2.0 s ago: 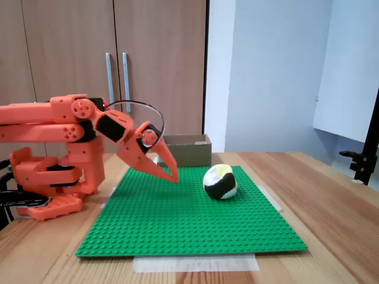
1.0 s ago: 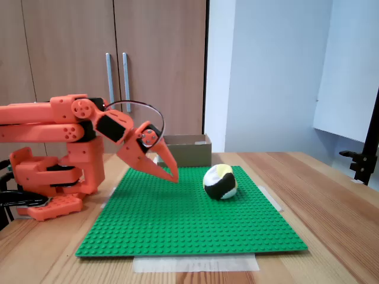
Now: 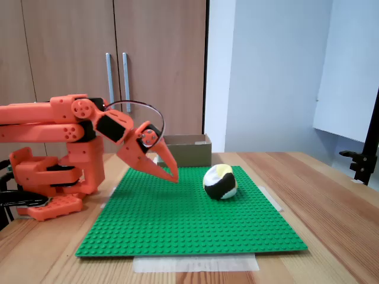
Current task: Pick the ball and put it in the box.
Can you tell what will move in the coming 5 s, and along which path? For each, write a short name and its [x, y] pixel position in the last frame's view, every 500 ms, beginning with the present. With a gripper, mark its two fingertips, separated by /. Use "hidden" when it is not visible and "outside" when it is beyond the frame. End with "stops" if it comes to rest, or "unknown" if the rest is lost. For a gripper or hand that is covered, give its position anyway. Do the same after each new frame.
gripper: [172, 195]/[172, 195] [172, 195]/[172, 195] [177, 191]/[177, 191] [183, 177]/[183, 177] [198, 162]/[198, 162] [212, 165]/[212, 165] [218, 169]/[222, 168] [210, 172]/[241, 168] [203, 178]/[235, 175] [205, 187]/[232, 184] [207, 188]/[228, 185]

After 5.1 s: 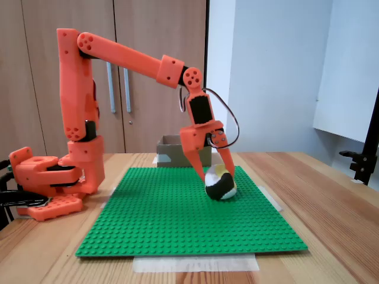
black, white and yellow ball: [220, 182] [220, 180] [214, 156] [203, 126] [189, 108] [180, 109] [182, 114] [183, 126] [184, 140] [184, 151] [184, 151]
gripper: [208, 187]/[228, 185] [211, 185]/[215, 185] [216, 157]/[220, 156] [204, 124]/[206, 122] [186, 107]/[187, 105] [180, 109]/[181, 107] [182, 115]/[184, 114] [181, 120]/[183, 119] [180, 123]/[187, 119] [180, 122]/[189, 116] [181, 110]/[181, 109]

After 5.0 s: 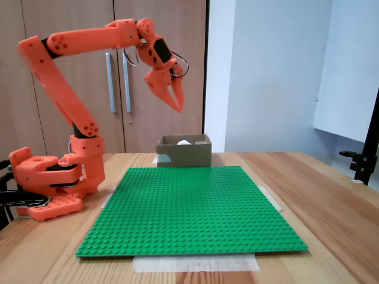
gripper: [181, 110]/[181, 109] [193, 105]/[193, 105] [190, 122]/[190, 122] [191, 138]/[191, 138] [185, 166]/[185, 166] [177, 178]/[177, 178] [174, 183]/[174, 183] [169, 190]/[169, 190] [166, 198]/[166, 198] [166, 199]/[166, 199] [173, 196]/[173, 196]

